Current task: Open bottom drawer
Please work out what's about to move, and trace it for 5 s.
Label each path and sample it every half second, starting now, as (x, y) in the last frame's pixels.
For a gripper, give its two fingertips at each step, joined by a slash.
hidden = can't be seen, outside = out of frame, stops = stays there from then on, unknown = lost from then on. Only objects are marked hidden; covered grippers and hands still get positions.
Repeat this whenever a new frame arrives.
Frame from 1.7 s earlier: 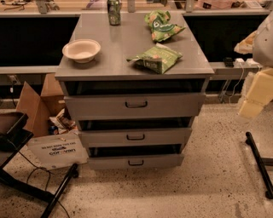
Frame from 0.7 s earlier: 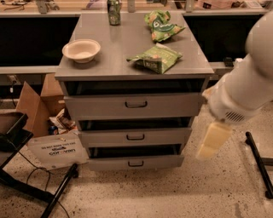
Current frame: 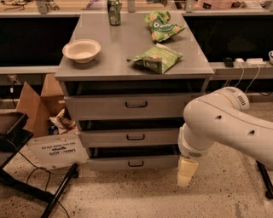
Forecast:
robot gripper with yellow fingers: (182, 186)/(181, 129) (179, 188)/(177, 134) (180, 188)/(177, 141) (178, 186)/(174, 146) (177, 188)/(173, 149) (176, 189)/(171, 151) (170, 186)/(167, 152) (167, 185)/(164, 153) (164, 183)/(162, 154) (163, 179)/(161, 156) (165, 178)/(164, 164)

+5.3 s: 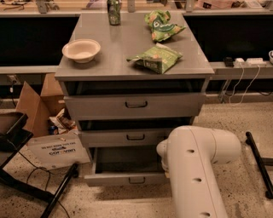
grey drawer with black handle: (136, 164) (136, 166) (136, 168) (136, 169) (136, 170) (136, 170) (136, 170) (136, 171) (136, 172) (137, 173) (137, 177)
robot gripper with yellow fingers: (168, 179)/(167, 172) (171, 182)/(169, 174) (173, 185)/(171, 177) (174, 187)/(173, 180) (175, 189)/(174, 181) (175, 190)/(173, 180) (175, 194)/(173, 177) (177, 200)/(174, 178) (179, 207)/(176, 180) (181, 212)/(178, 183) (184, 215)/(180, 192)

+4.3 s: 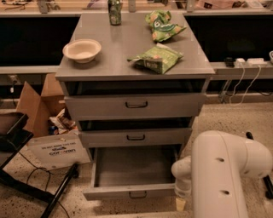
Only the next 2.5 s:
grey drawer with black handle: (136, 172) (137, 176) (137, 180) (137, 183) stops
robot gripper with yellow fingers: (180, 211)/(177, 181) (183, 214)/(179, 189) (186, 216)/(182, 197) (187, 216)/(183, 203) (182, 216)/(179, 202) (178, 216)/(176, 202)

